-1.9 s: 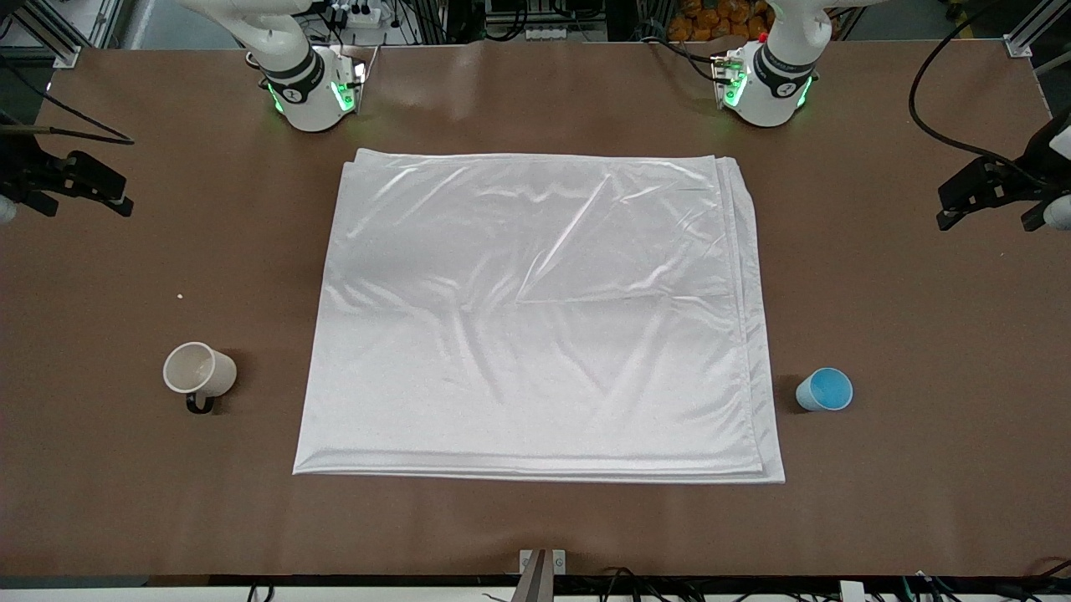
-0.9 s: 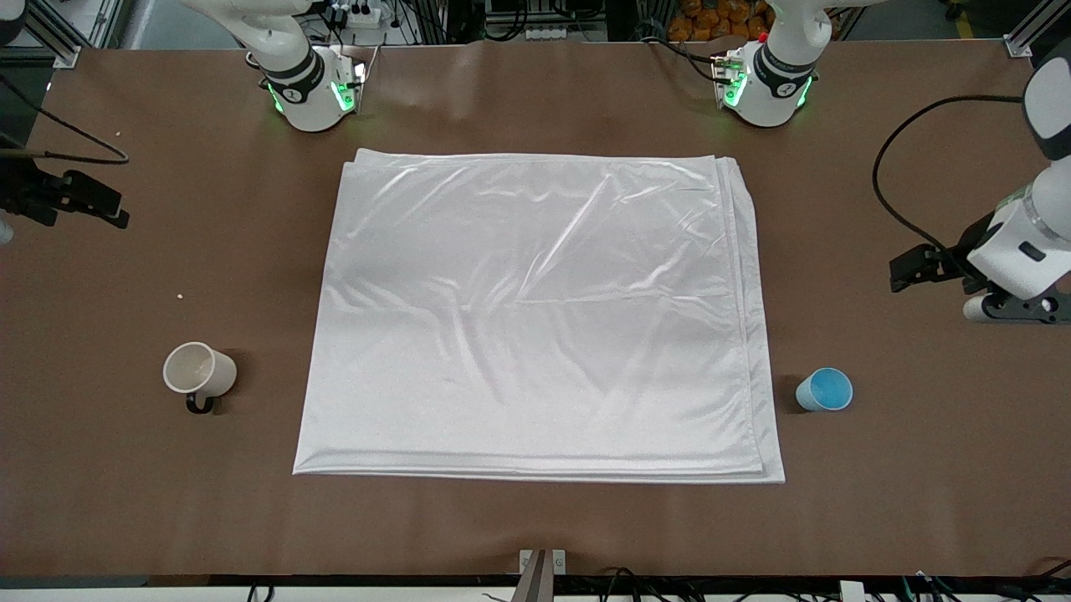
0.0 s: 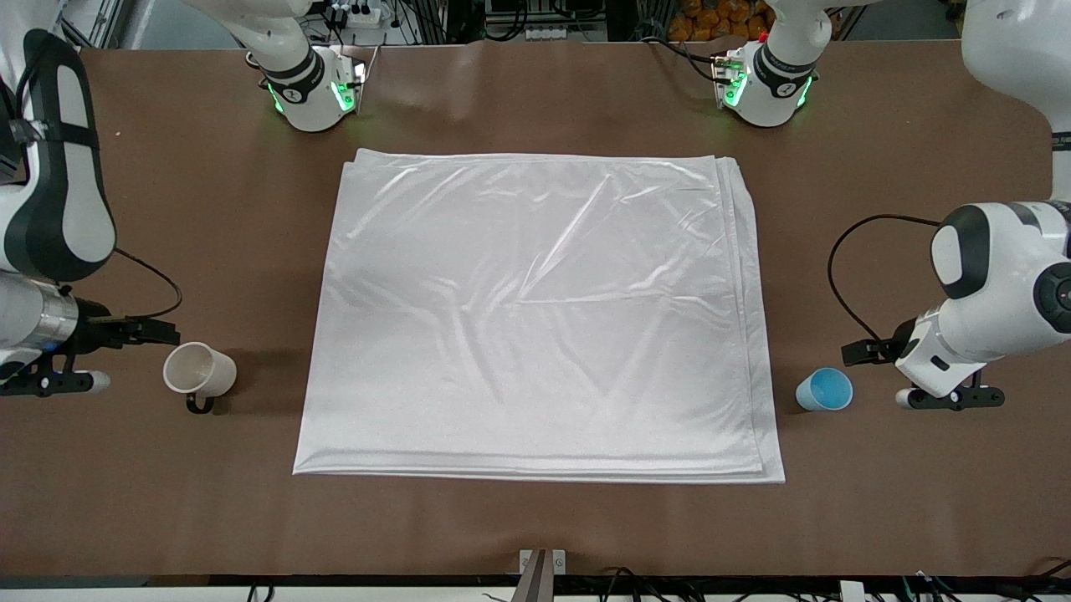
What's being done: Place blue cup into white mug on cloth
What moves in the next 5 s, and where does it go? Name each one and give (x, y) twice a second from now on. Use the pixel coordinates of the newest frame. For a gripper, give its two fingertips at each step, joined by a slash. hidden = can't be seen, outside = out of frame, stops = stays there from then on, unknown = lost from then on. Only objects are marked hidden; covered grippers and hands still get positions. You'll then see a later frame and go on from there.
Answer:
white mug with black handle: (201, 373) (201, 373) (201, 373) (201, 373) (206, 370) (241, 358) (320, 338) (400, 326) (481, 306) (518, 299) (526, 301)
blue cup: (825, 390) (825, 390) (825, 390) (825, 390) (825, 390) (825, 390) (832, 394) (820, 383) (819, 354) (779, 330) (713, 308)
robot's left gripper: (847, 362)/(899, 360) (838, 384)/(886, 381) (825, 385)/(871, 380) (822, 386)/(865, 382) (830, 390)/(841, 389) (834, 392)/(836, 391) (845, 401)/(848, 401) (835, 391)/(837, 391) (835, 365)/(838, 365) (807, 339)/(810, 340) (737, 317)/(739, 318)
robot's right gripper: (123, 342)/(176, 339) (149, 384)/(197, 380) (162, 402)/(208, 398) (183, 403)/(215, 401) (199, 401)/(208, 401) (233, 389)/(242, 390) (302, 367)/(311, 371) (379, 355)/(387, 360) (472, 328)/(478, 334) (504, 314)/(510, 321) (510, 318)/(516, 325)

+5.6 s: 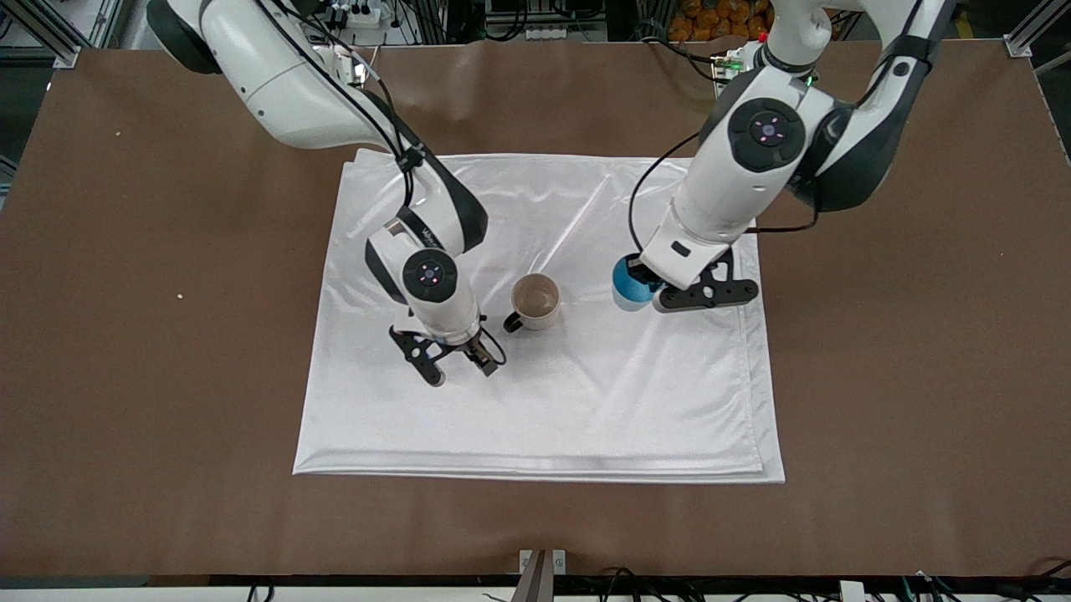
blue cup: (634, 283) (566, 282) (535, 287) (532, 293) stops
robot's left gripper: (652, 286)/(654, 286) (581, 285)/(584, 285) (550, 283)/(552, 283) (544, 287)/(546, 287) (551, 294)/(554, 294) (534, 300)/(569, 295) (579, 302)/(634, 290) (686, 278)/(752, 270) (812, 292)/(881, 289) (838, 287)/(908, 284) (842, 270)/(913, 267)
robot's right gripper: (455, 332)/(483, 365) (349, 360)/(388, 385) (316, 363)/(357, 383) (315, 358)/(356, 375) (305, 328)/(350, 339) (281, 315)/(330, 321) (280, 323)/(328, 329) (211, 296)/(262, 300) (141, 264)/(201, 266) (93, 232)/(159, 235) (81, 226)/(148, 228)

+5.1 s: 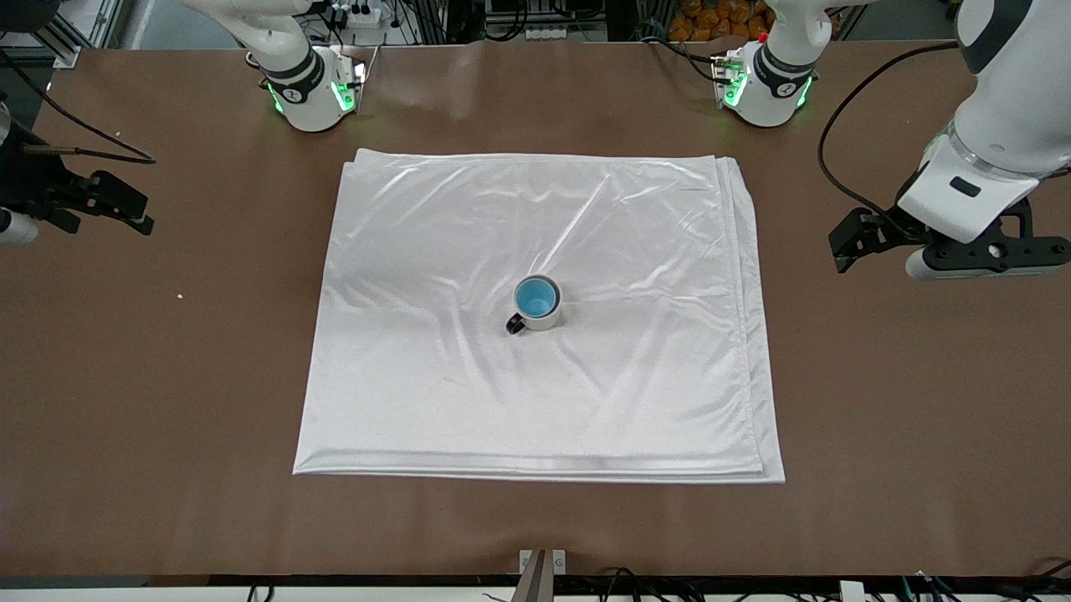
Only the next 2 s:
robot's left gripper: (840, 268)/(912, 265) (870, 265)/(941, 260) (896, 266)/(968, 262) (897, 265)/(969, 260) (902, 250)/(974, 246)
robot's right gripper: (81, 227)/(149, 229) (81, 229)/(148, 230) (76, 230)/(144, 232) (57, 231)/(125, 234) (62, 233)/(130, 235)

